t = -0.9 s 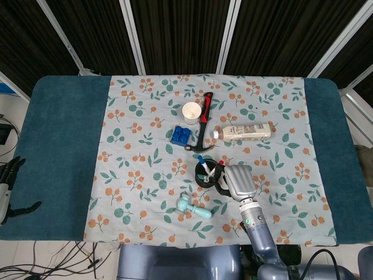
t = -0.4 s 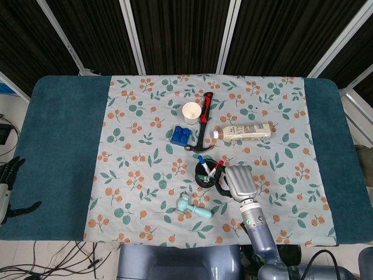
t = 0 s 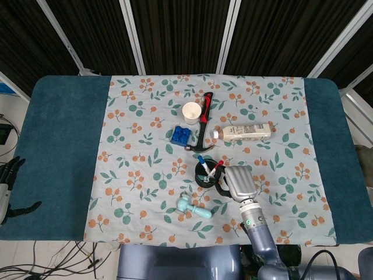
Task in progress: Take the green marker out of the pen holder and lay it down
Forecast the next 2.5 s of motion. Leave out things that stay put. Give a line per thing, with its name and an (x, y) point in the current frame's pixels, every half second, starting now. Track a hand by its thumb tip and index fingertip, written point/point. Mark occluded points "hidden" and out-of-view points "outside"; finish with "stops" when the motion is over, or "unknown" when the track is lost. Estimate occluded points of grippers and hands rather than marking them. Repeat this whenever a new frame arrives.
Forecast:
green marker: (207, 178) (207, 178) (217, 169) (248, 159) (254, 173) (258, 192)
right robot hand: (216, 183)/(216, 178) (216, 183)/(216, 179) (224, 173)/(226, 169) (256, 161)/(257, 153) (265, 168)/(271, 141) (281, 180)/(291, 142)

